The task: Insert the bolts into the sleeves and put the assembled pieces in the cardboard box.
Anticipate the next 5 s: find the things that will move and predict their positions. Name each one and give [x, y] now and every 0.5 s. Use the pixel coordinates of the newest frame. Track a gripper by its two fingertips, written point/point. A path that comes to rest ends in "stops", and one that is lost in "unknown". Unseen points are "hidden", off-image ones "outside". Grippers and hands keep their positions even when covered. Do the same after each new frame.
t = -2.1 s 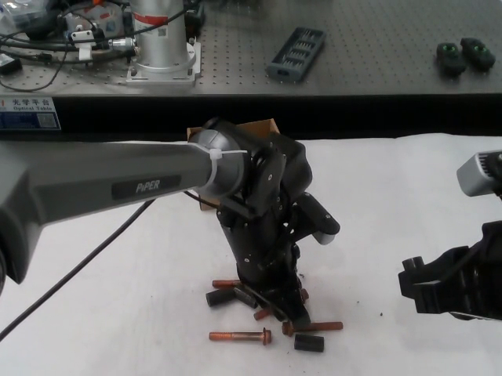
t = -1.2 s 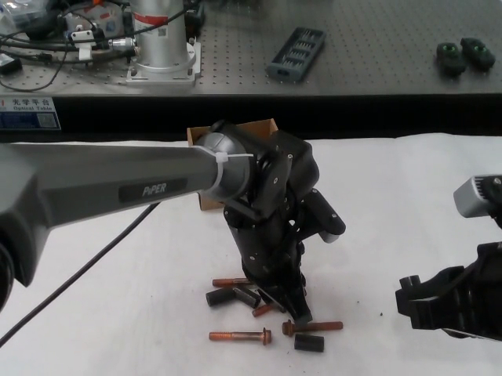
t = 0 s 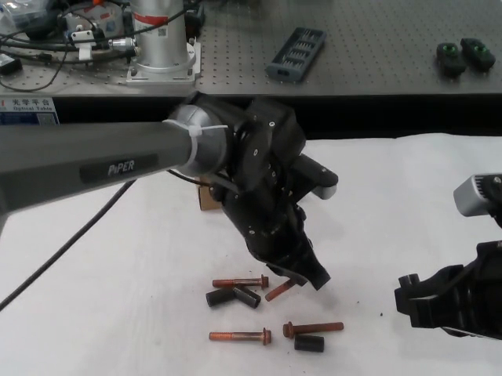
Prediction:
copper-colored bolt: [290, 285] [285, 219] [267, 142] [260, 146] [263, 167] [262, 174] [262, 177] [263, 179] [262, 178] [258, 178] [251, 188]
black sleeve: [413, 291] [386, 267] [315, 246] [289, 243] [281, 252] [274, 252] [271, 248] [271, 244] [270, 237] [270, 233] [270, 230]
robot's left gripper: [307, 272]/[312, 276] [297, 241]/[301, 243] [267, 126]/[272, 125] [247, 151]/[250, 147] [259, 153]/[262, 149] [253, 162]/[256, 159] [259, 169]/[263, 166] [260, 168]/[263, 167] [259, 168]/[262, 166] [256, 166]/[260, 163] [243, 184]/[247, 182]
robot's right gripper: [410, 296]/[420, 295] [384, 273]/[393, 271] [305, 250]/[310, 252] [285, 243]/[289, 244] [277, 272]/[281, 270] [268, 251]/[272, 249] [268, 254]/[272, 252] [267, 253]/[271, 251] [266, 244]/[271, 242] [266, 233]/[270, 231] [267, 230]/[271, 228]

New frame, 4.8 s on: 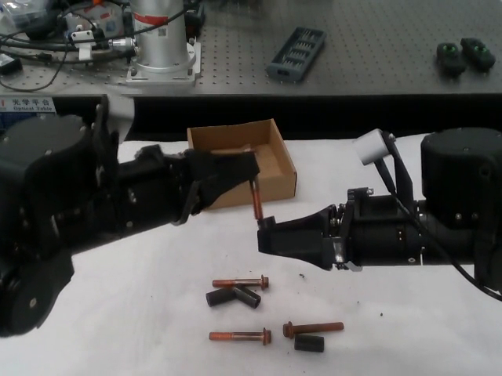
copper-colored bolt: [254, 183] [247, 196] [239, 179] [245, 182] [246, 183] [243, 179] [245, 180] [247, 183] [249, 187] [251, 191] [254, 193]
black sleeve: [269, 234] [271, 224] [271, 240] [270, 240] [267, 238] [264, 231] [259, 235] [254, 241] [256, 240] [260, 238] [261, 239]
robot's left gripper: [254, 172]/[257, 169] [240, 185]/[243, 182] [232, 170]/[235, 167] [239, 172]/[242, 169] [239, 172]/[242, 170] [238, 171]/[241, 168] [248, 178]/[250, 175] [242, 175]/[245, 172] [240, 174]/[243, 171] [246, 185]/[249, 182] [253, 194]/[256, 193]
robot's right gripper: [266, 236]/[271, 234] [267, 230]/[271, 229] [268, 246]/[273, 244] [266, 245]/[270, 243] [263, 239]/[266, 237] [261, 233]/[264, 232] [243, 255]/[246, 253] [247, 251]/[250, 249] [256, 243]/[259, 242] stops

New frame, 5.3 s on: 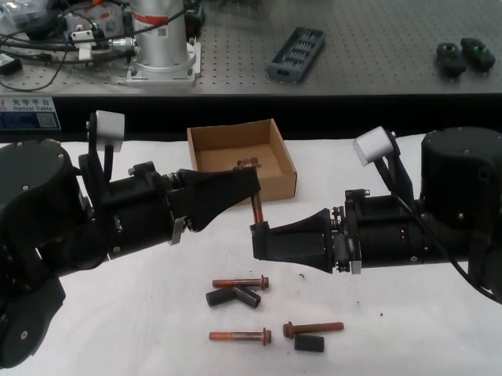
copper-colored bolt: [256, 194] [262, 171] [268, 148] [256, 126] [259, 133] [266, 167] [263, 174] [258, 173] [253, 171] stops
black sleeve: [262, 240] [265, 196] [268, 152] [255, 118] [260, 127] [267, 165] [264, 173] [260, 172] [254, 170] stops
bolt with black sleeve: [235, 173] [235, 173] [235, 173] [235, 173] [235, 173] [218, 178] [213, 179] stops
robot's left gripper: [254, 191]/[257, 190] [255, 216]/[269, 211] [207, 180]/[221, 172] [175, 187]/[191, 183] [168, 180]/[185, 176] [166, 178]/[184, 175] [187, 236]/[211, 251] [191, 292]/[210, 321] [221, 311]/[233, 343] [227, 325]/[231, 360] [251, 339]/[253, 369]
robot's right gripper: [260, 241]/[262, 240] [262, 213]/[264, 212] [279, 182]/[281, 182] [249, 118]/[253, 120] [257, 127]/[263, 132] [231, 131]/[249, 145] [291, 137]/[313, 137] [311, 196]/[332, 196] [343, 211]/[361, 211] [345, 233]/[363, 233] [342, 233]/[360, 233]

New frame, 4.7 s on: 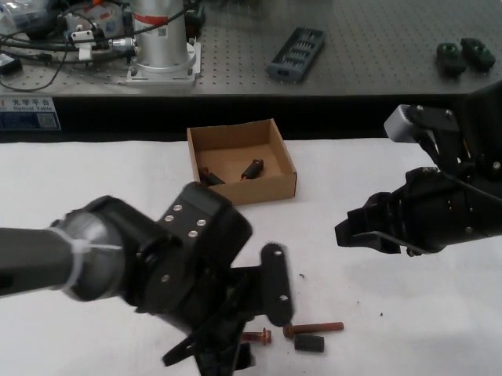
copper-colored bolt: [241, 336] [241, 340] [240, 350] [233, 338] [225, 253] [231, 112] [162, 100] [93, 87] [65, 80] stops
robot's left gripper: [244, 327]/[247, 361] [251, 340]/[253, 369] [250, 350]/[251, 370] [248, 356]/[249, 364] [226, 249]/[232, 251] [235, 133]/[242, 131] [128, 76]/[134, 72] [78, 85]/[83, 82] [57, 69]/[63, 65] [56, 65]/[62, 61] [56, 65]/[62, 61]
robot's right gripper: [344, 233]/[362, 232] [342, 233]/[359, 233] [342, 233]/[359, 233] [342, 233]/[359, 233] [347, 257]/[361, 256] [291, 289]/[306, 284] [277, 284]/[292, 278] [251, 305]/[265, 296] [241, 314]/[259, 299] [240, 318]/[257, 304] [232, 305]/[248, 293]

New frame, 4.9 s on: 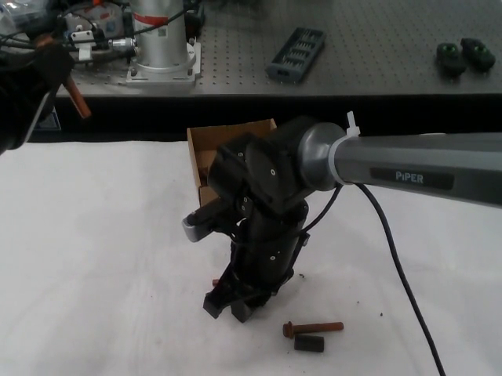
copper-colored bolt: [66, 78] [66, 78] [66, 78] [66, 78] [105, 97] [170, 129] [235, 160] [264, 182] [269, 197] [262, 181] [264, 184]
black sleeve: [245, 297] [243, 298] [242, 298] [238, 295] [245, 292] [260, 290] [275, 289] [278, 275] [272, 254] [269, 251] [269, 250]
robot's left gripper: [56, 65]/[62, 61] [56, 65]/[62, 61] [56, 65]/[62, 61] [56, 65]/[62, 61] [56, 63]/[62, 59] [99, 67]/[103, 64] [248, 143]/[250, 140] [260, 159]/[263, 157] [273, 179]/[276, 178] [268, 170]/[271, 168] [268, 170]/[271, 168]
robot's right gripper: [236, 312]/[252, 300] [228, 294]/[244, 282] [235, 306]/[251, 294] [240, 301]/[248, 296] [241, 256]/[251, 253] [273, 264]/[280, 262] [277, 284]/[283, 280] [273, 265]/[278, 259] [268, 257]/[273, 253] [266, 255]/[269, 251] [265, 252]/[269, 248]

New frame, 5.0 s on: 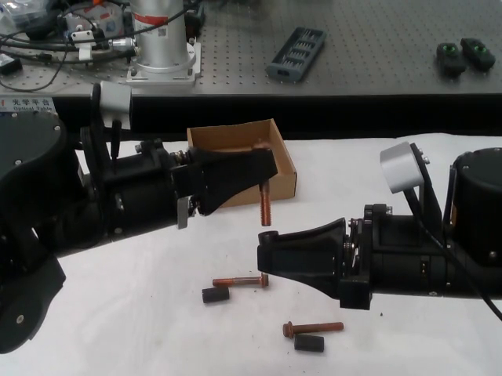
copper-colored bolt: [264, 184] [265, 185] [266, 186] [267, 203] [271, 231] [259, 220] [243, 198] [227, 177] [228, 177] [228, 177] hidden
black sleeve: [269, 250] [268, 243] [267, 237] [267, 230] [270, 224] [258, 209] [242, 192] [226, 175] [227, 175] [227, 175] hidden
robot's left gripper: [268, 170]/[271, 168] [271, 177]/[274, 176] [272, 177]/[275, 176] [271, 183]/[273, 183] [254, 187]/[274, 188] [158, 144]/[179, 142] [116, 199]/[144, 202] [111, 193]/[140, 196] [127, 208]/[157, 223] [156, 224]/[177, 259] [221, 236]/[232, 264]
robot's right gripper: [265, 252]/[269, 248] [265, 250]/[268, 246] [263, 237]/[267, 233] [264, 229]/[268, 226] [265, 223]/[269, 220] [279, 155]/[285, 157] [225, 120]/[230, 123] [221, 127]/[237, 141] [258, 135]/[278, 138] [269, 171]/[289, 166] [349, 245]/[370, 240]

